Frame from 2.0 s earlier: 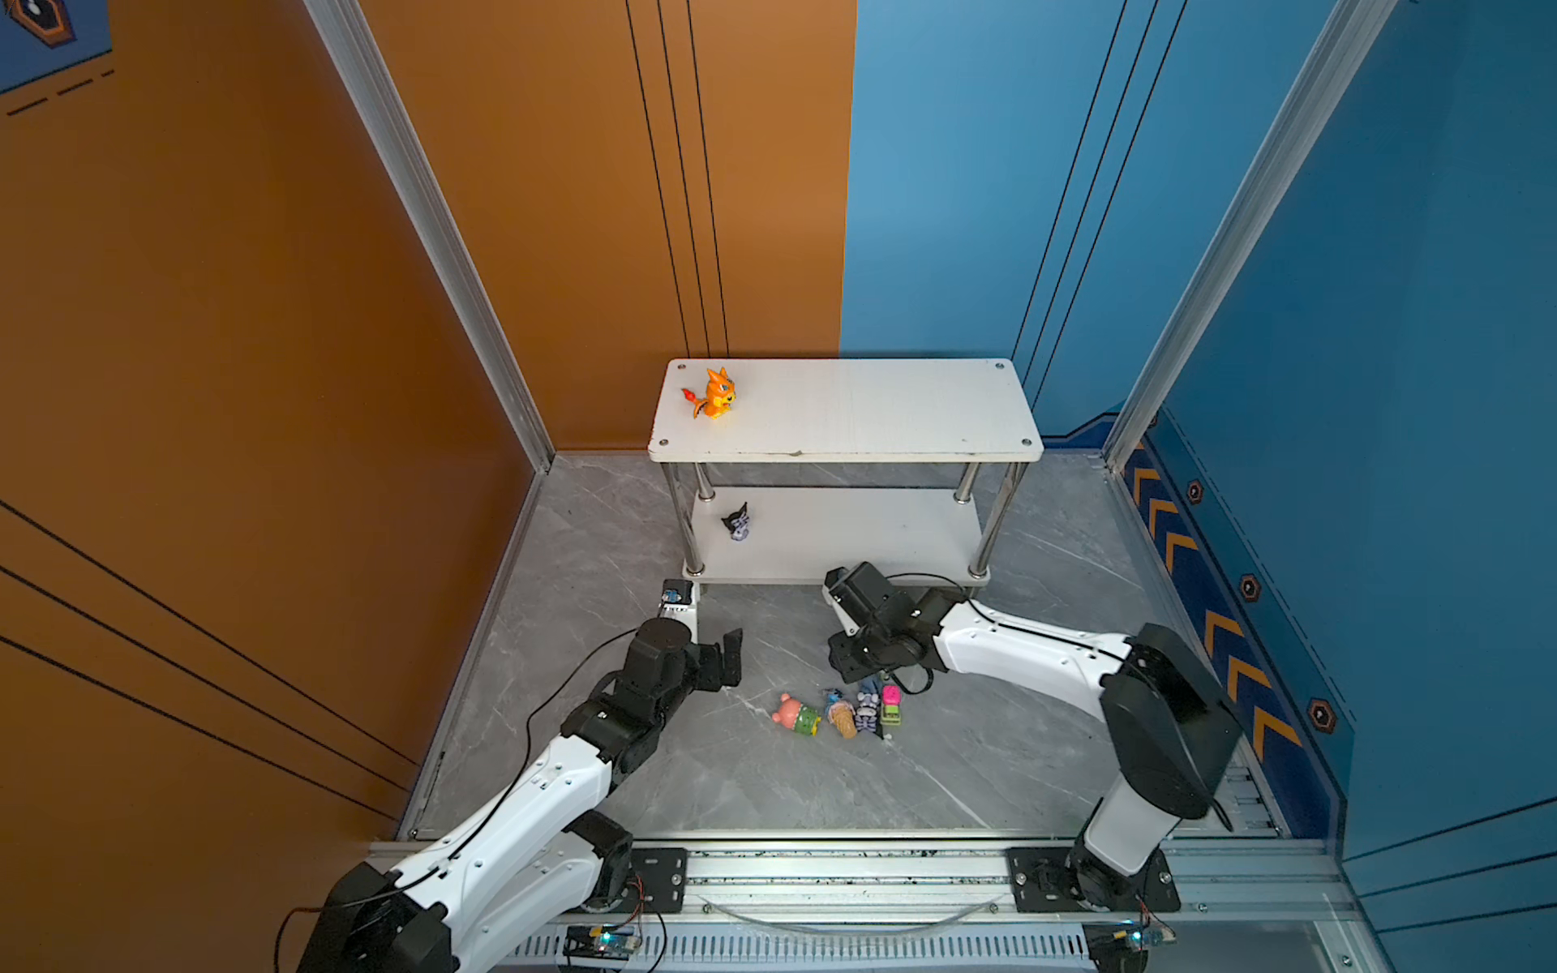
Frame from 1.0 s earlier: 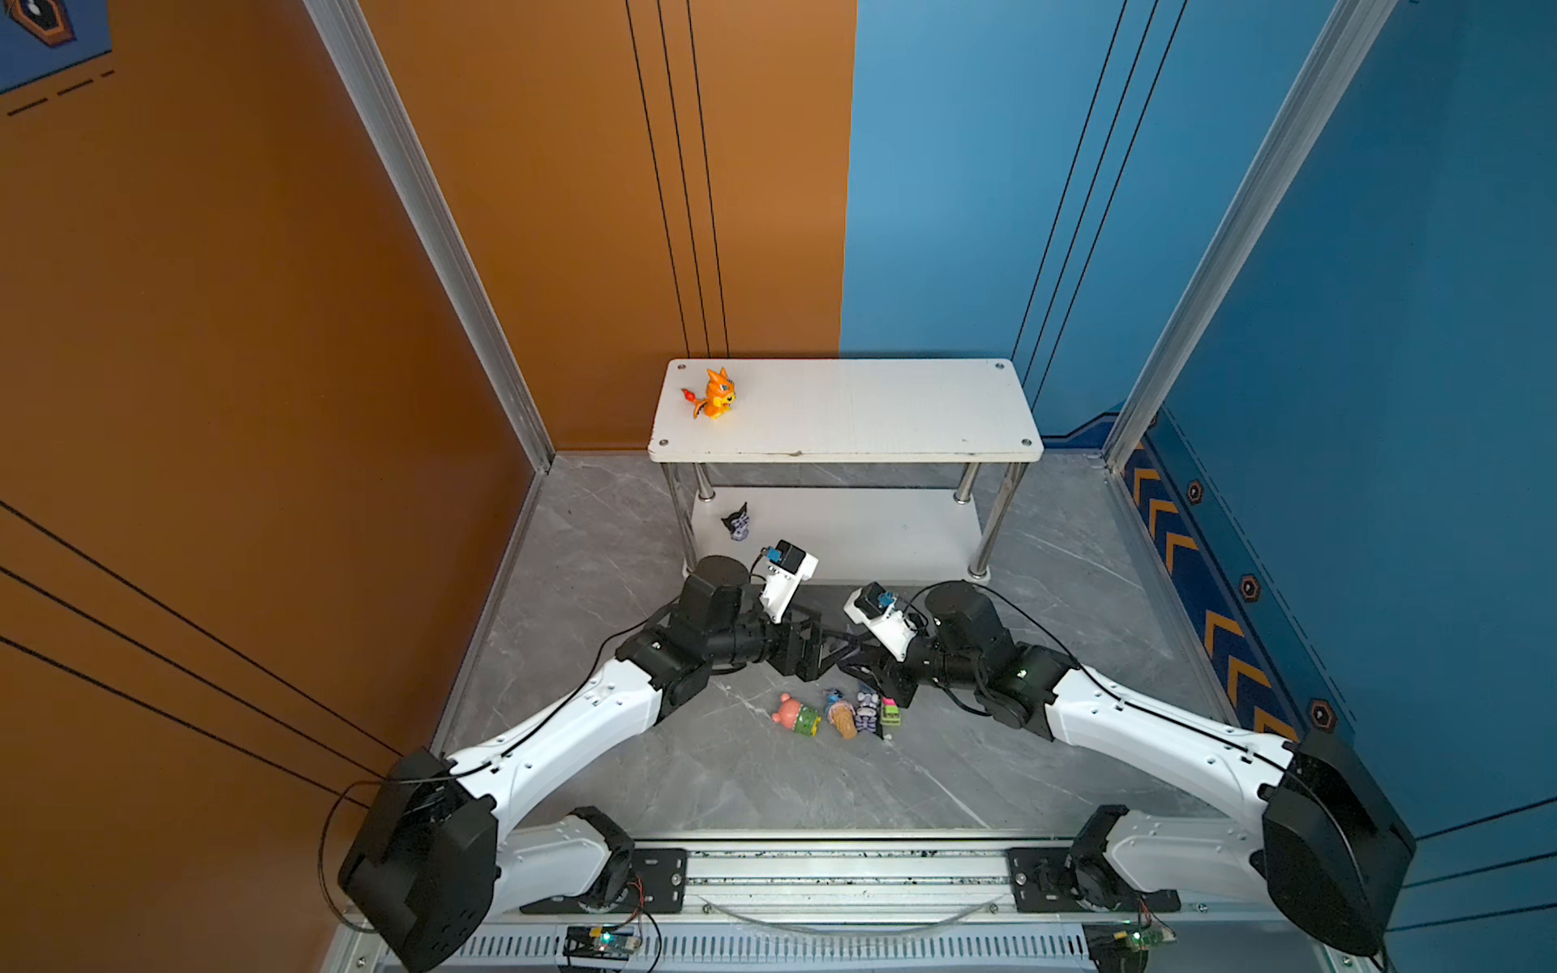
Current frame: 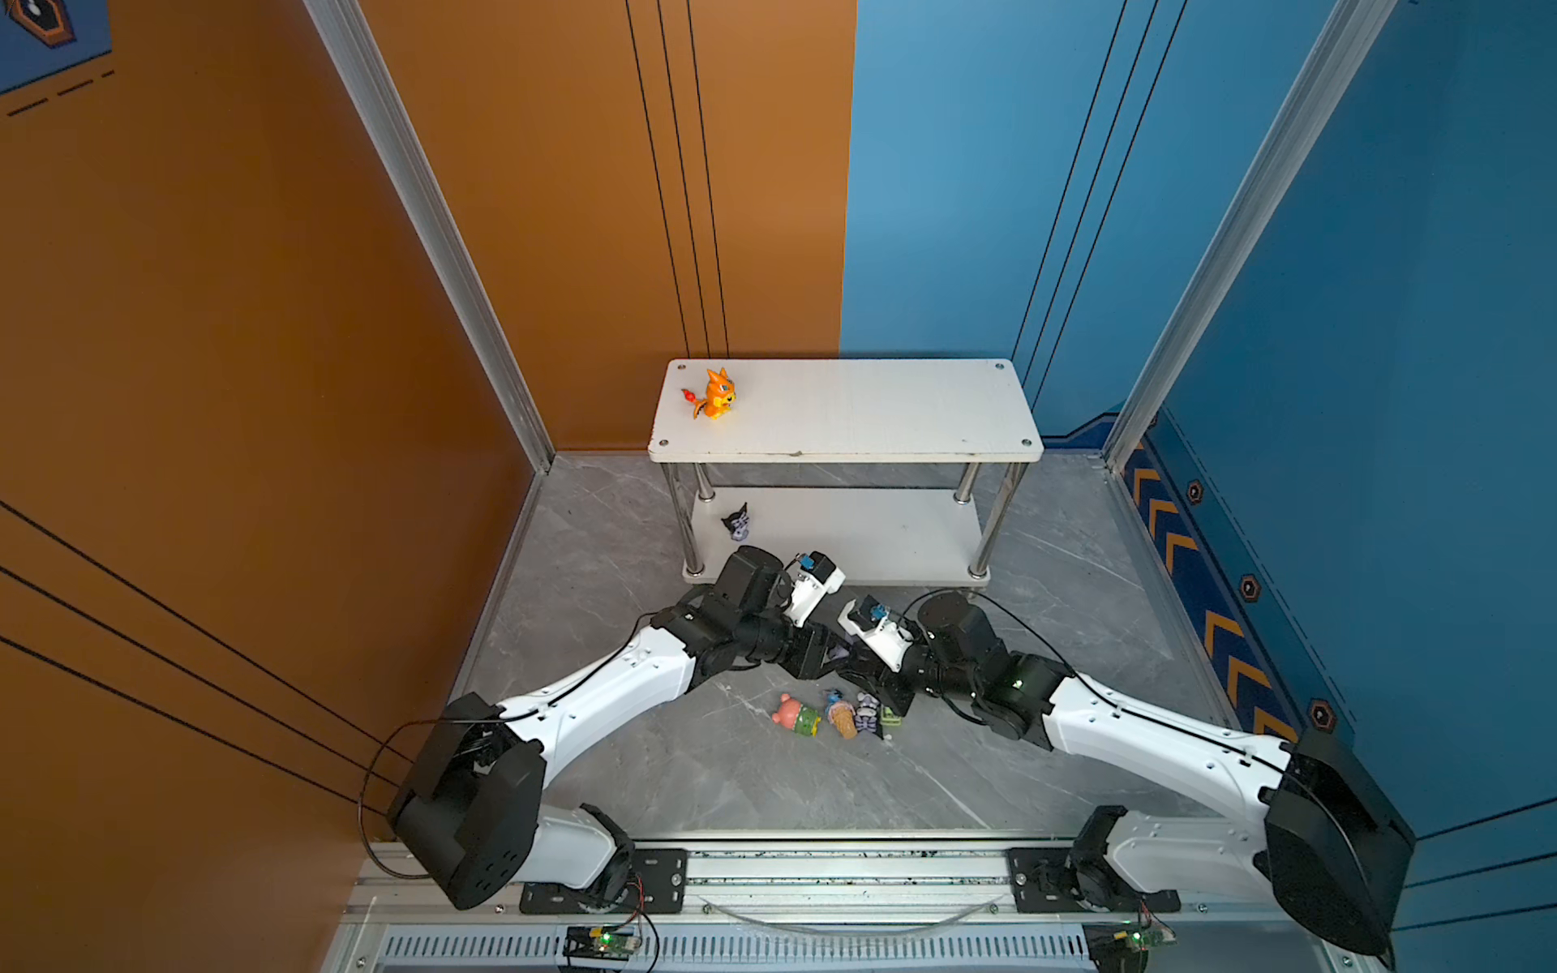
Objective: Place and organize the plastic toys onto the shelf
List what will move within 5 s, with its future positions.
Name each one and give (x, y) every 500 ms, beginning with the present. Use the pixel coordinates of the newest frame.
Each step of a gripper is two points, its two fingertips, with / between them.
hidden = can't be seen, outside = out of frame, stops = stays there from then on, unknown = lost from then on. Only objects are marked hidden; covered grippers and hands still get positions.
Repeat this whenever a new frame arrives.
small purple figurine: hidden (849, 669) (834, 650) (813, 636) (779, 638) (769, 655) stops
robot's left gripper: (842, 647)/(858, 658) (845, 650)/(855, 657) (836, 646)/(856, 659) (731, 612)/(765, 618) (695, 623)/(734, 625) (688, 624)/(728, 625) (687, 634)/(744, 638) (710, 636)/(767, 647) (680, 624)/(741, 629) stops
robot's right gripper: (840, 670)/(850, 651) (843, 676)/(854, 657) (837, 670)/(847, 652) (807, 646)/(818, 630) (772, 655)/(780, 640) (766, 671)/(774, 655) (777, 672)/(791, 646) (805, 648)/(821, 621) (781, 675)/(797, 648) (785, 682)/(801, 655) (792, 658)/(810, 635)

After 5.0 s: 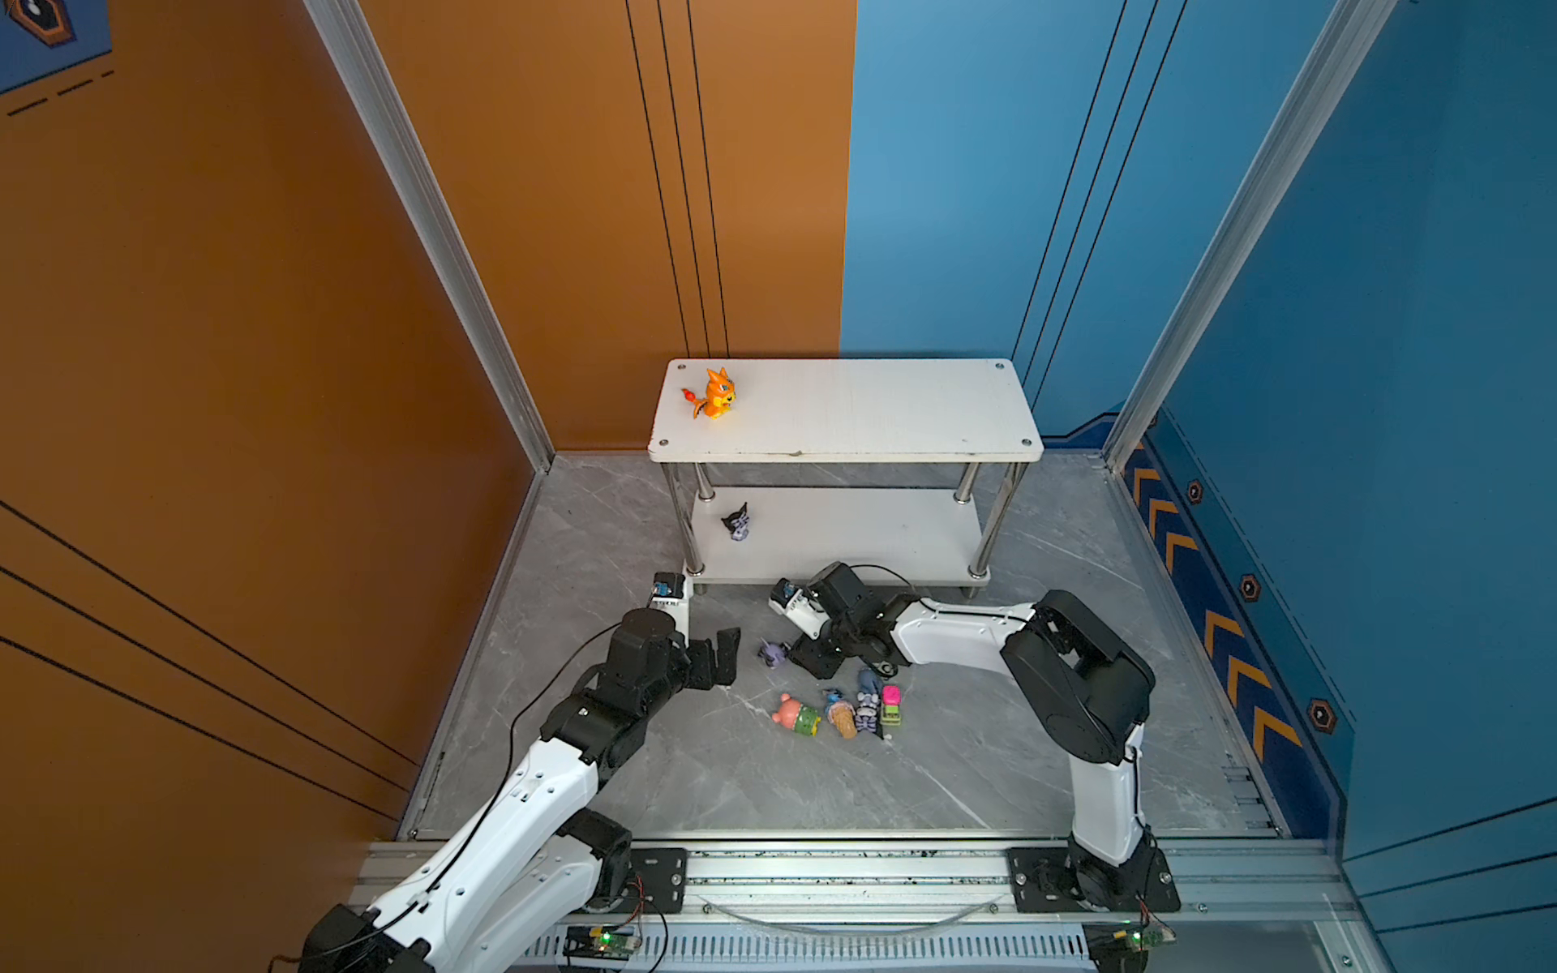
robot's left gripper: (677, 628)/(738, 633) (708, 644)/(766, 656) (735, 640)/(791, 657) (742, 643)/(795, 666) (755, 651)/(791, 670) (764, 654)/(789, 668) (770, 653)/(788, 662) (757, 643)/(806, 671) (769, 628)/(816, 655) (775, 634)/(807, 653) (774, 644)/(799, 659)
robot's right gripper: (792, 658)/(810, 635) (813, 657)/(832, 636) (838, 658)/(860, 638) (851, 657)/(872, 640) stops

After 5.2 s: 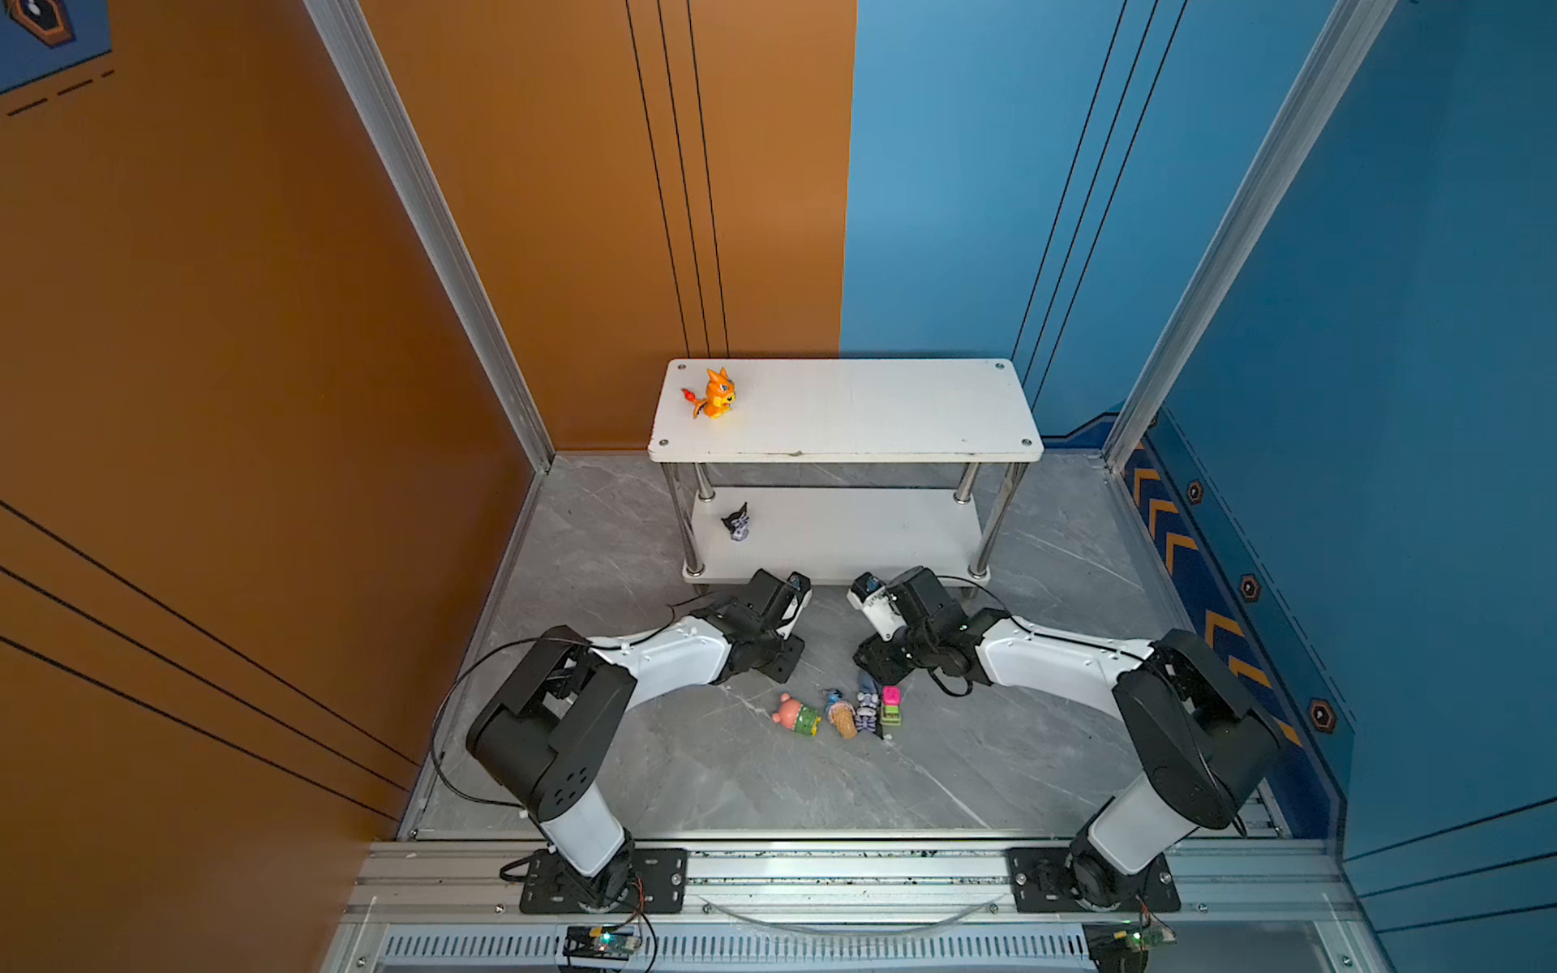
robot's left gripper: (776, 644)/(797, 656) (775, 644)/(793, 654) (783, 582)/(803, 593) (787, 571)/(805, 582) (789, 551)/(807, 562) (790, 524)/(807, 535) (790, 519)/(811, 533) (784, 518)/(816, 539) (774, 513)/(819, 543) (772, 521)/(819, 553) (768, 556)/(819, 592)

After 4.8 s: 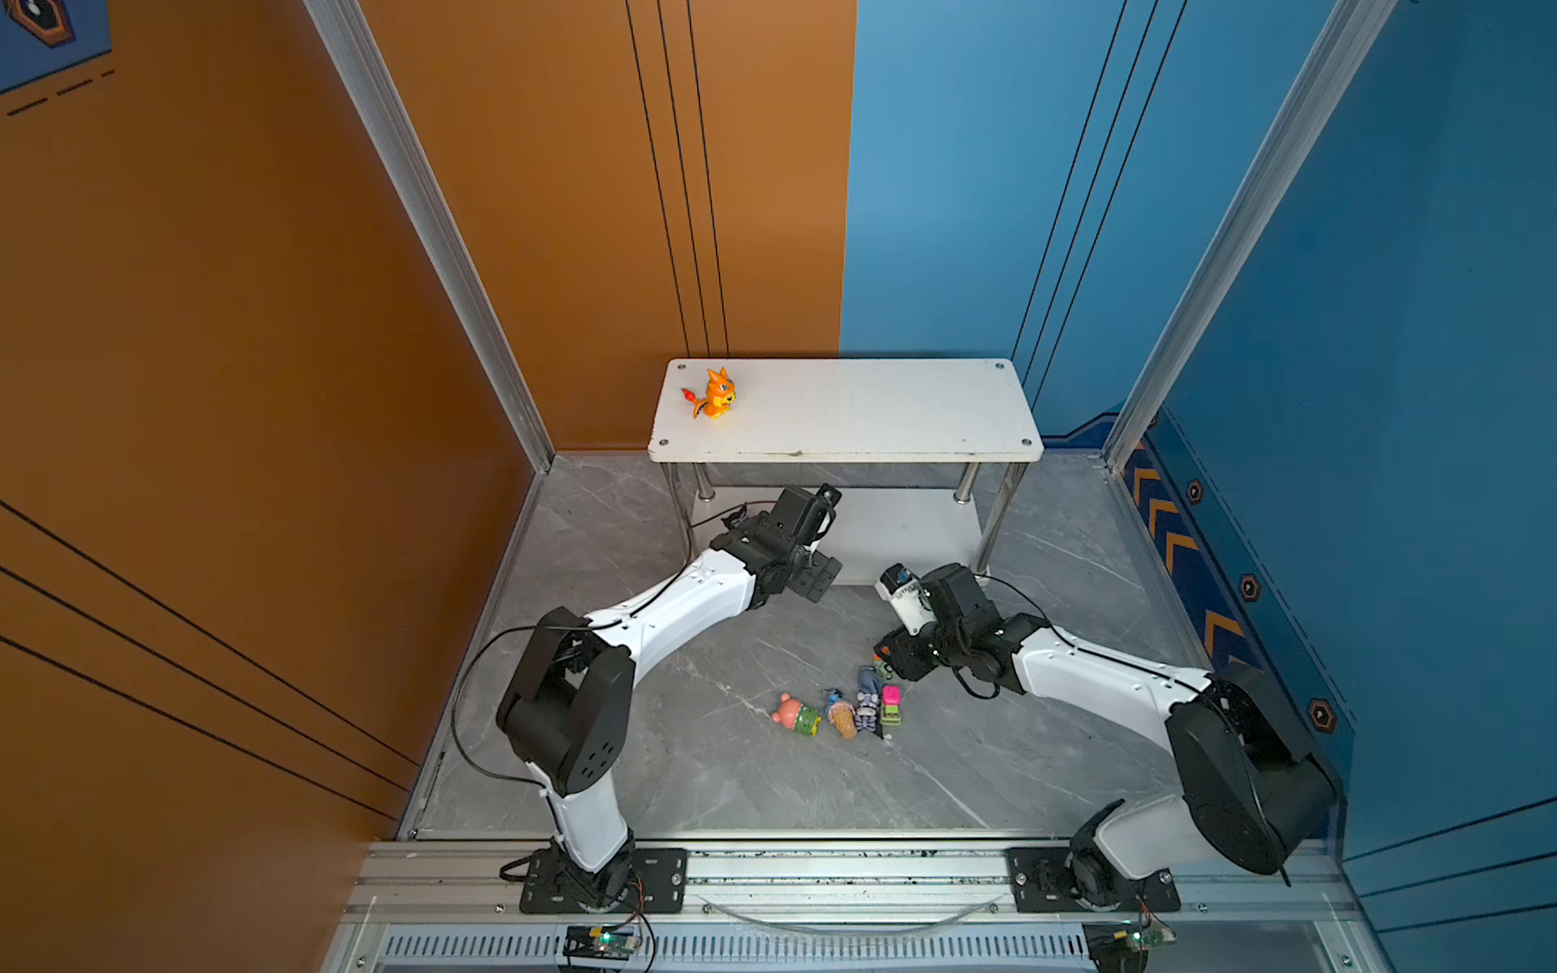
black and white eared figurine: (866, 713) (866, 713) (866, 713) hidden hidden (873, 693) (901, 701) (936, 710) (971, 720) (971, 716) hidden
robot's left gripper: (775, 535)/(825, 569) (734, 609)/(789, 643) (708, 640)/(766, 668) (710, 638)/(768, 667) (710, 638)/(768, 667) (732, 634)/(788, 666) (757, 628)/(810, 664) (764, 629)/(815, 666) stops
robot's right gripper: (877, 651)/(899, 637) (885, 667)/(911, 659) (858, 680)/(886, 676) (852, 710)/(878, 708) (865, 723)/(888, 722) (867, 696)/(887, 692) (935, 688)/(956, 682) (955, 719)/(978, 718) (960, 700)/(993, 705) (1003, 734)/(1035, 741) (991, 741)/(1022, 748)

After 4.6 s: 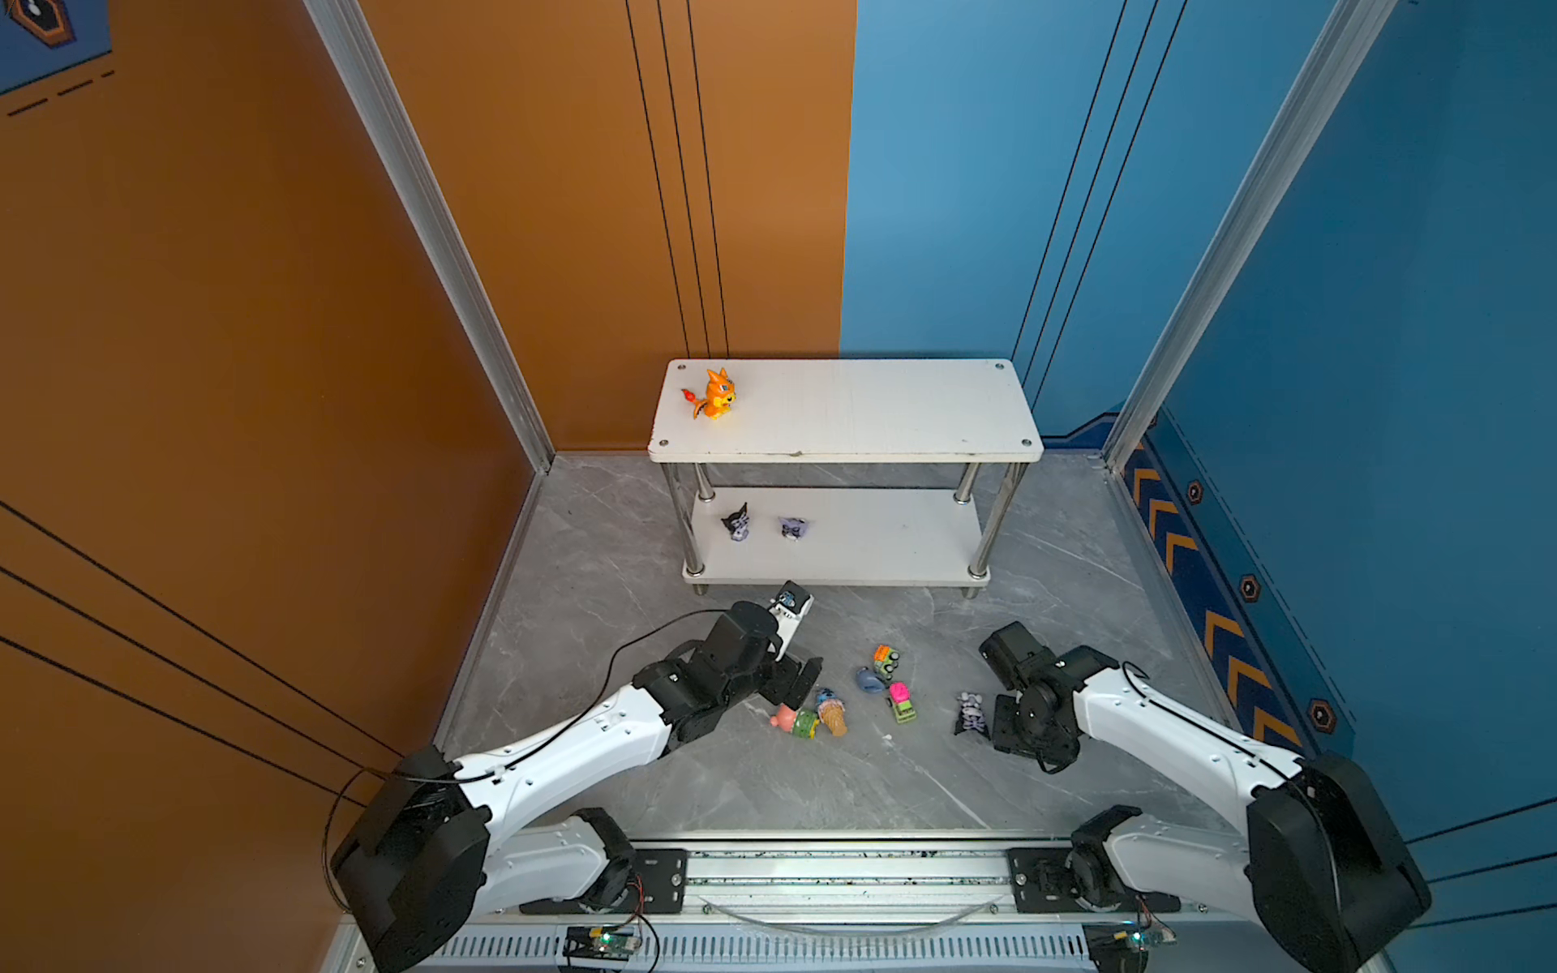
black and white eared figurine: (971, 715) hidden hidden hidden (963, 713) (959, 715) (957, 713) (959, 702) (930, 659) (865, 574) (836, 540)
robot's right gripper: (1006, 743)/(1038, 750) (985, 744)/(1016, 749) (940, 723)/(971, 725) (945, 714)/(991, 714) (931, 716)/(972, 705) (931, 718)/(969, 700) (942, 721)/(973, 706) (946, 716)/(966, 706) (916, 649)/(936, 641) (849, 571)/(868, 563) (827, 545)/(846, 538)

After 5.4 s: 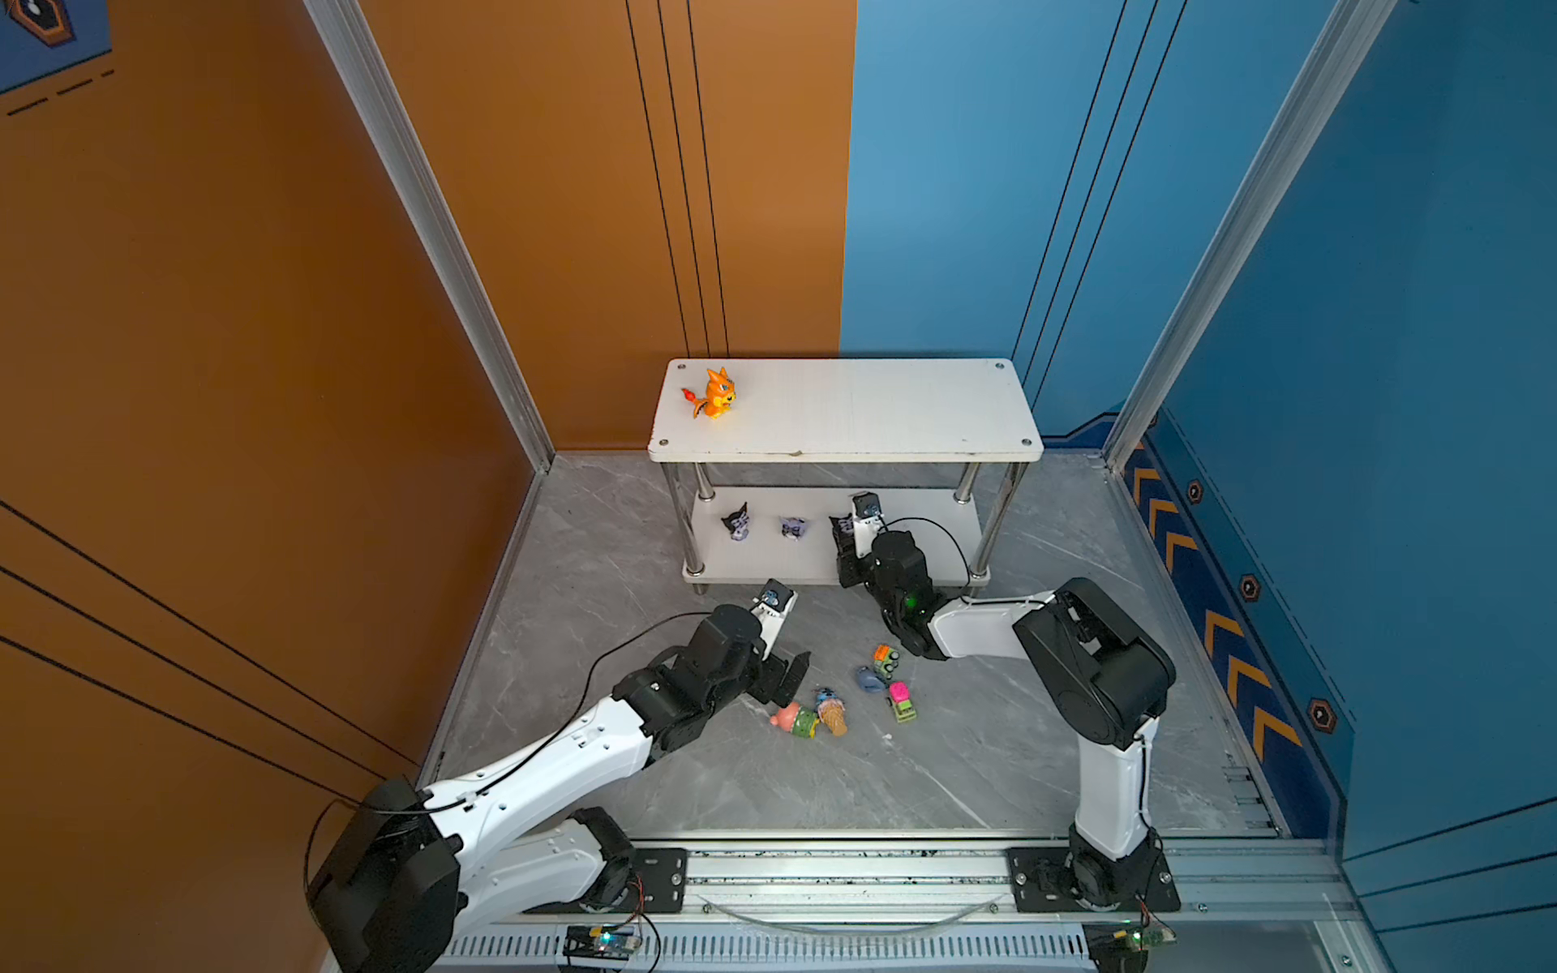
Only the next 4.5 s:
robot's left gripper: (753, 619)/(807, 656) (752, 618)/(806, 654) (752, 618)/(806, 654) (752, 618)/(806, 654) (752, 618)/(806, 653) (776, 624)/(828, 659) (823, 628)/(871, 664) (788, 618)/(838, 648) (771, 621)/(822, 648) (761, 621)/(813, 648)
robot's right gripper: (837, 530)/(856, 525) (842, 535)/(860, 530) (845, 534)/(867, 530) (844, 544)/(877, 538) (860, 549)/(894, 543) (907, 612)/(943, 606) (935, 657)/(967, 657) (903, 713)/(930, 705) (892, 708)/(920, 701) (884, 698)/(914, 693)

